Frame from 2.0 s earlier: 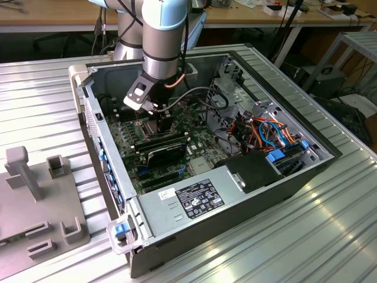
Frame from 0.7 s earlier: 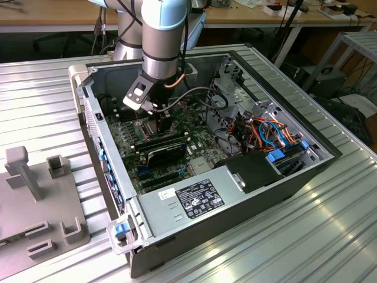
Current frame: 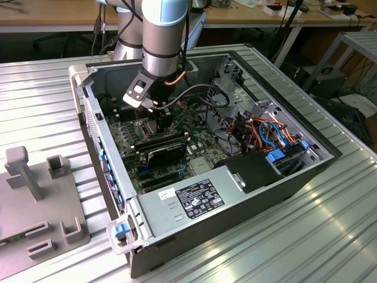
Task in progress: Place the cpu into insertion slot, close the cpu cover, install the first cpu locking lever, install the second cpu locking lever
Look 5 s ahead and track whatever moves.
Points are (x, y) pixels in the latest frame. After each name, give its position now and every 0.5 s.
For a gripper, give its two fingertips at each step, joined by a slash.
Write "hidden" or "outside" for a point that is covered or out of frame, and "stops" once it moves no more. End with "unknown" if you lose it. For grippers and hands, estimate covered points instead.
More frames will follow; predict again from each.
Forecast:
gripper: (160, 130)/(153, 117) (160, 130)/(153, 117) (160, 128)/(153, 115) (160, 125)/(154, 115) (157, 119)/(157, 118) (157, 118)/(157, 118) (157, 118)/(157, 118) (157, 118)/(157, 118) (157, 118)/(157, 118) (158, 112)/(158, 112) (158, 111)/(158, 111)

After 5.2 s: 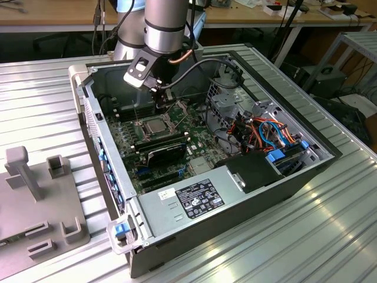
gripper: (158, 111)/(158, 111) (158, 111)/(158, 111) (159, 111)/(159, 111) (166, 110)/(166, 110) (169, 109)/(169, 109) (170, 106)/(169, 106) (176, 104)/(176, 104) (184, 102)/(184, 102) (191, 101)/(191, 101) (189, 104)/(189, 104) (184, 106)/(183, 106)

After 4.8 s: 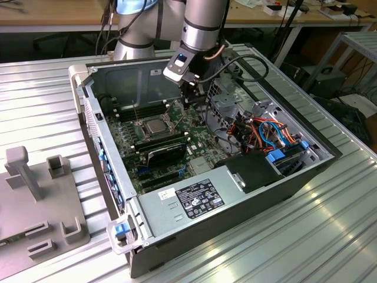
metal CPU socket cover: (174, 114) (170, 117) (165, 120) (160, 123) (156, 125) stops
gripper: (186, 105)/(186, 105) (180, 107)/(180, 107) (174, 108)/(174, 108) (170, 109)/(170, 109) (170, 109)/(170, 109) (169, 109)/(169, 109) (166, 110)/(166, 110) (166, 110)/(166, 110) (166, 110)/(166, 110) (161, 112)/(161, 112) (156, 114)/(156, 114)

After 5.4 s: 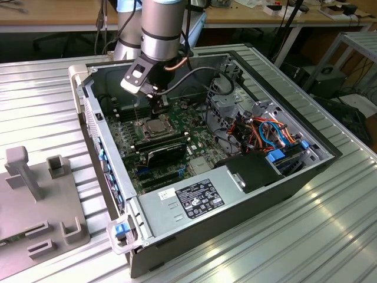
gripper: (154, 116)/(154, 116) (151, 120)/(150, 119) (148, 123)/(148, 123) (147, 124)/(147, 124) (148, 123)/(148, 122) (155, 121)/(155, 121) (156, 121)/(155, 121) (156, 121)/(156, 121) (156, 121)/(156, 121) (156, 118)/(156, 118) (157, 116)/(156, 116)

